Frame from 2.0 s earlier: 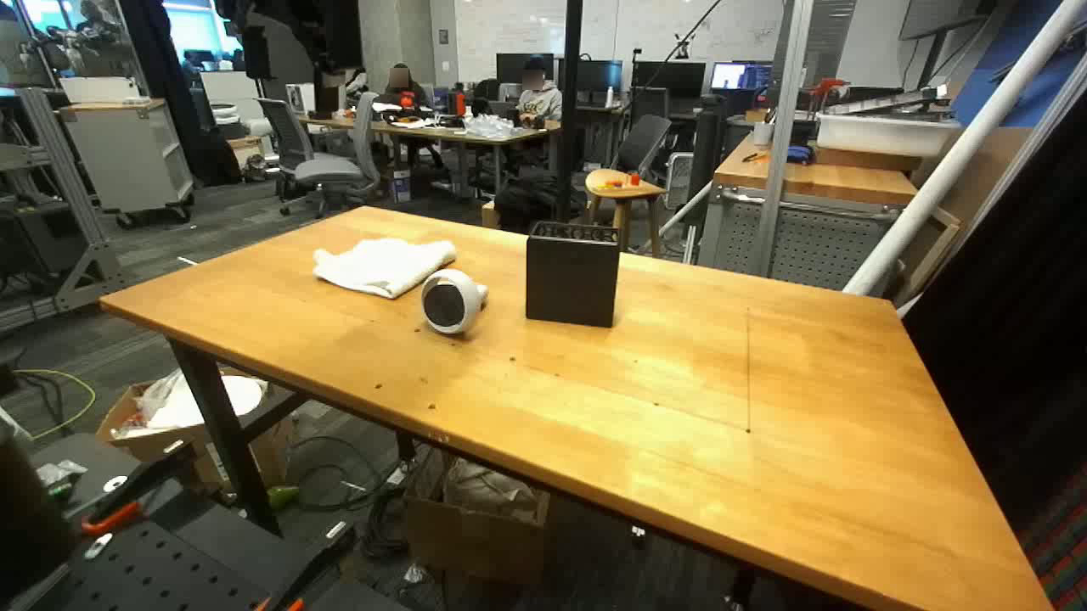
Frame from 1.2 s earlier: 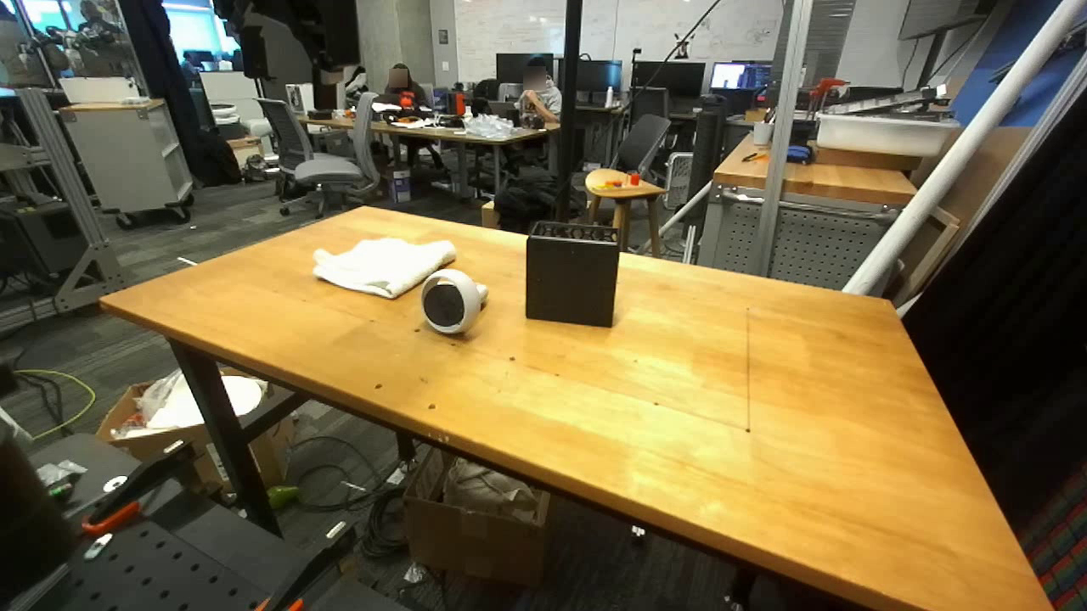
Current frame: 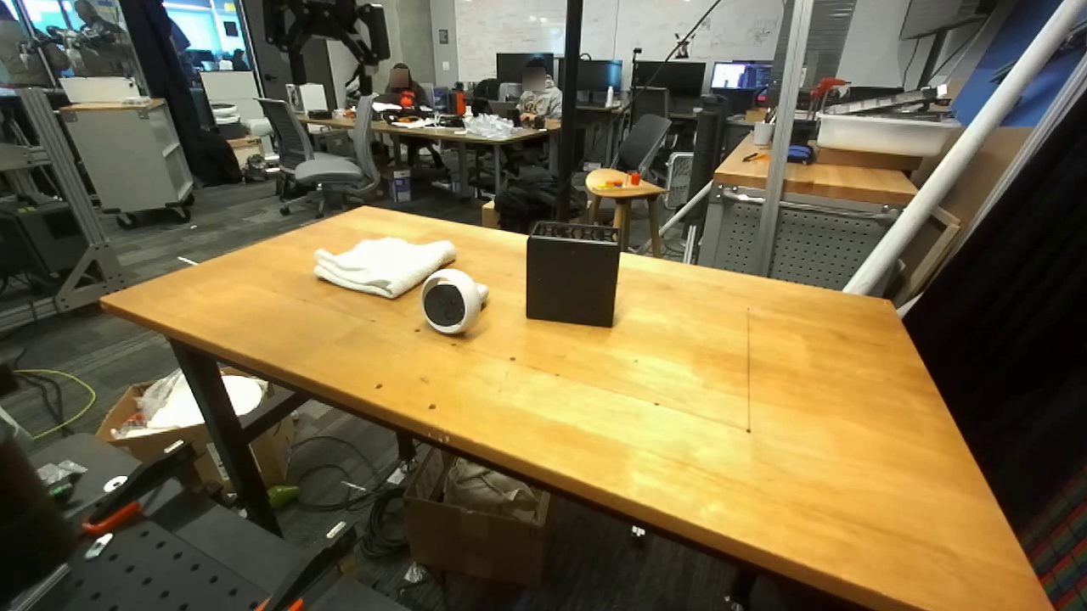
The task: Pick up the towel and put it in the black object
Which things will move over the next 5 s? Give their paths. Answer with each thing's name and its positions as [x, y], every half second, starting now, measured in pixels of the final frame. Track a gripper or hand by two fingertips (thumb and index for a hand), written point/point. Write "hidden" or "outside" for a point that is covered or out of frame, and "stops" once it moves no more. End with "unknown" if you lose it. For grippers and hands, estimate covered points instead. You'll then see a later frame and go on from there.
white towel: [384, 265] [384, 265] [384, 265] [384, 265] [384, 265] [384, 265] [387, 264] [392, 247] [397, 213] [407, 179] [467, 146]
gripper: [367, 96]/[305, 87] [379, 110]/[322, 106] [404, 147]/[352, 146] [409, 200]/[361, 197] [412, 238]/[366, 233] [418, 268]/[375, 262] [413, 269]/[385, 264] [404, 257]/[399, 256] [398, 219]/[393, 218] [416, 156]/[410, 156] [481, 115]/[475, 115]

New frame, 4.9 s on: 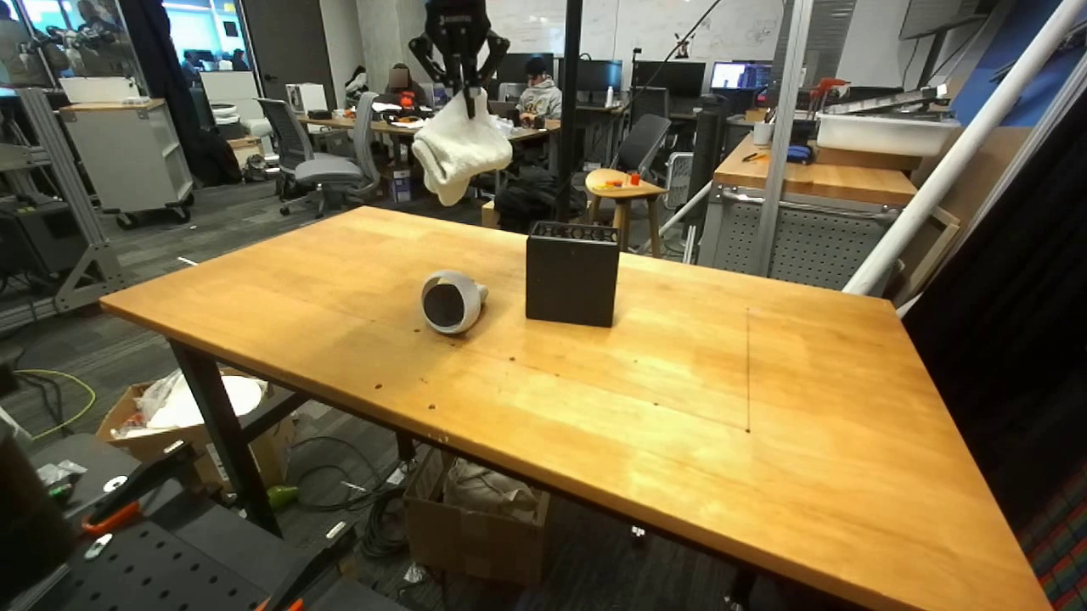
white towel: [460, 146] [508, 146] [535, 161] [552, 180] [572, 194] [565, 206] [570, 222] [572, 230] stops
human hand: outside outside outside [3, 292]/[27, 300] [14, 297]/[48, 307] [4, 332]/[29, 341] outside outside outside outside outside
gripper: [472, 118]/[466, 118] [523, 113]/[516, 113] [548, 126]/[540, 126] [565, 148]/[558, 148] [587, 164]/[580, 163] [576, 183]/[570, 182] [580, 210]/[574, 210] [585, 223]/[579, 223] [581, 229]/[575, 228] [579, 236]/[573, 234] [571, 244]/[565, 242]

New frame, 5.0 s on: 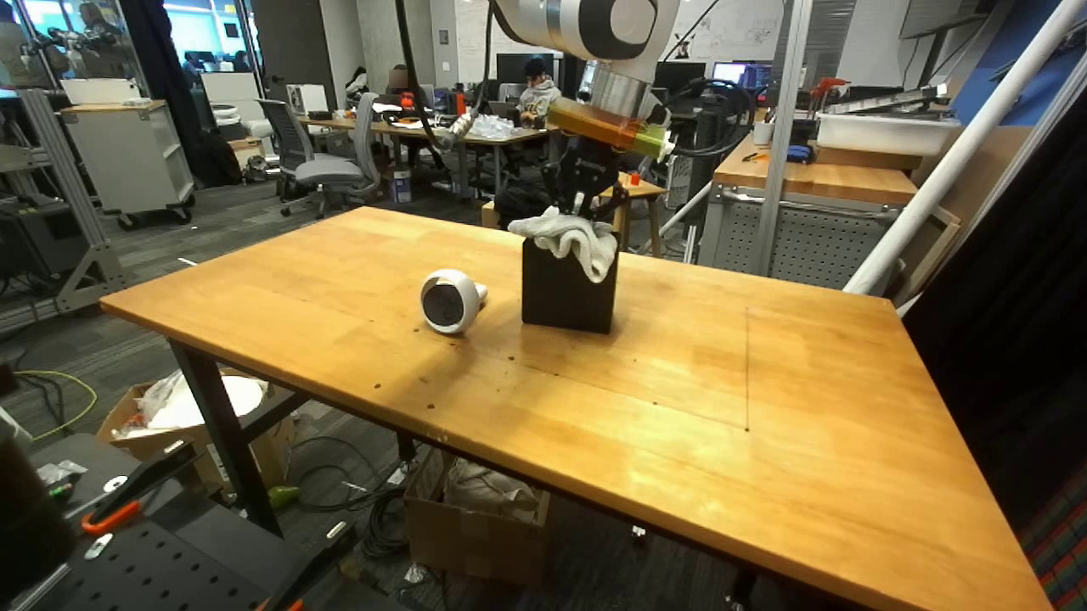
white towel: [569, 238] [567, 233] [562, 233] [544, 230] [528, 227] stops
black open-top box: [569, 280] [569, 280] [564, 280] [547, 281] [532, 282] stops
gripper: [571, 244]/[565, 242] [565, 256]/[559, 254] [555, 270]/[549, 268] [550, 268]/[543, 265] [546, 236]/[506, 222] [538, 186]/[476, 172] [525, 168]/[493, 164] [513, 183]/[512, 183] [517, 212]/[516, 212] [524, 231]/[524, 231] [536, 236]/[535, 236]

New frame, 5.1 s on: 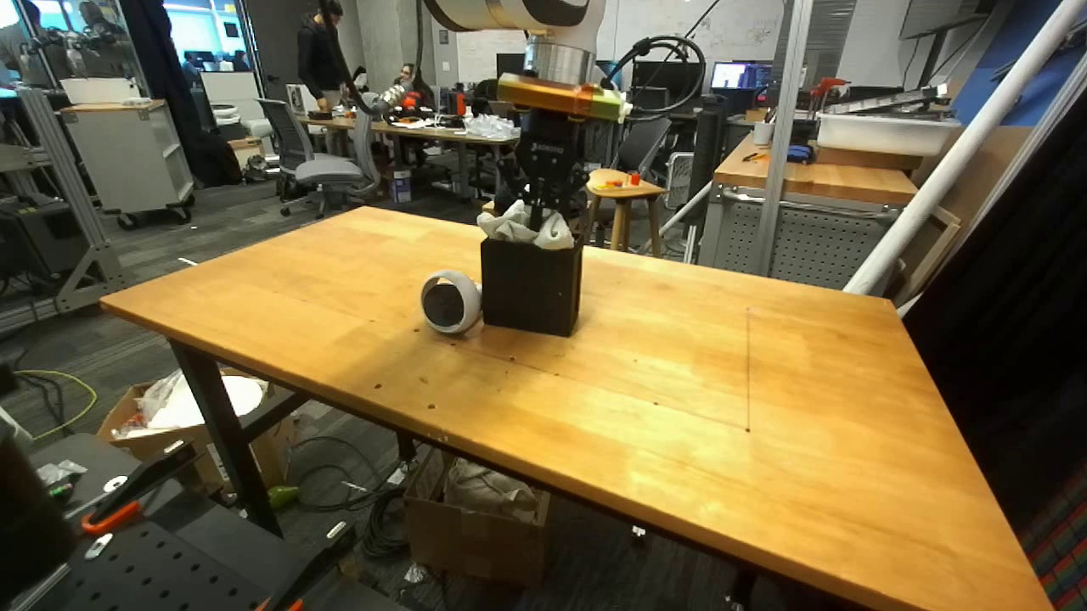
white towel: [528, 234] [533, 241] hidden hidden hidden [545, 263] stops
gripper: [536, 236]/[536, 235] [535, 242]/[535, 242] [539, 274]/[539, 274] [542, 284]/[541, 284] [543, 265]/[542, 265] [537, 203]/[537, 202] [530, 176]/[530, 176] [533, 169]/[532, 169] [533, 188]/[532, 188] [539, 207]/[538, 207] [542, 226]/[542, 226]

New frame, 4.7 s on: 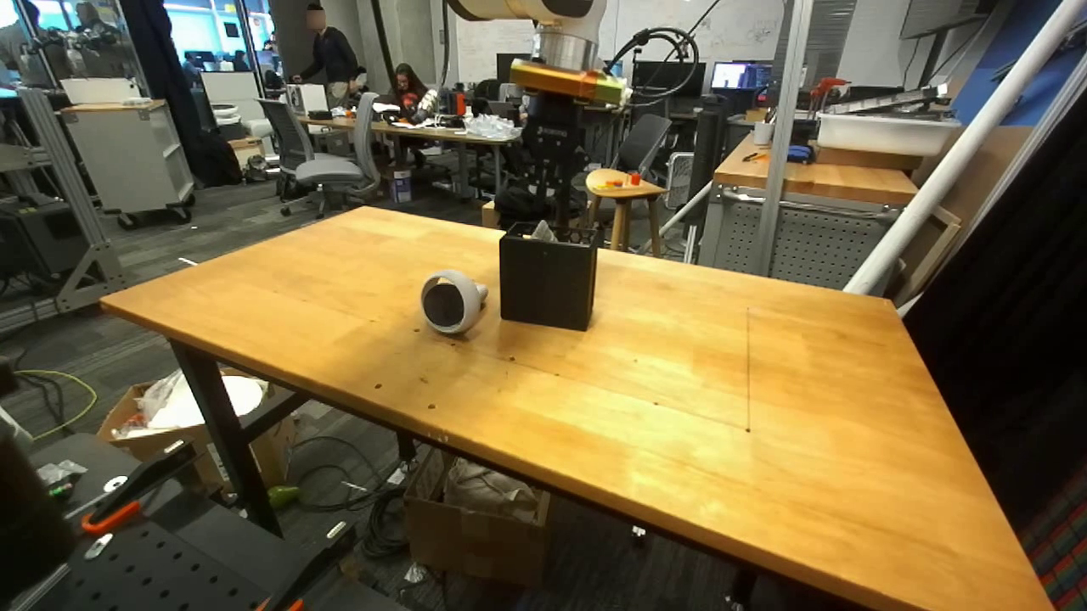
gripper: [540, 214]/[540, 214] [546, 233]/[545, 233] [546, 238]/[545, 238] [542, 251]/[542, 251] [542, 250]/[541, 250] [544, 249]/[544, 249] [541, 250]/[541, 250] [537, 248]/[536, 248] [531, 255]/[530, 255] [523, 270]/[522, 270] [514, 282]/[513, 281]

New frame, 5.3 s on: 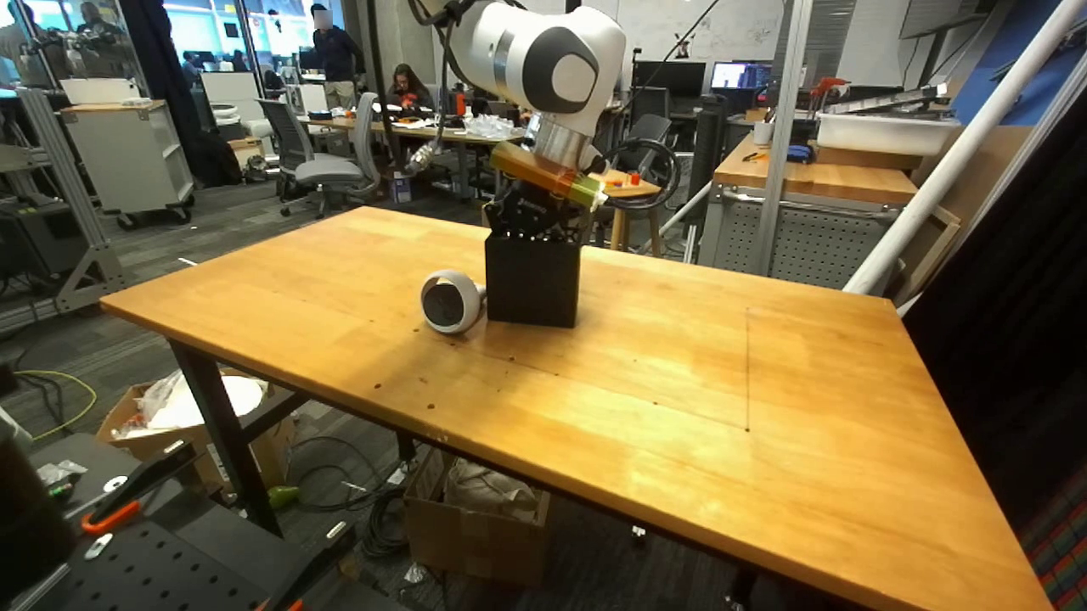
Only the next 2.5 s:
gripper: [508, 277]/[507, 277] [492, 226]/[491, 226] [491, 156]/[490, 156] [496, 129]/[487, 128] stops

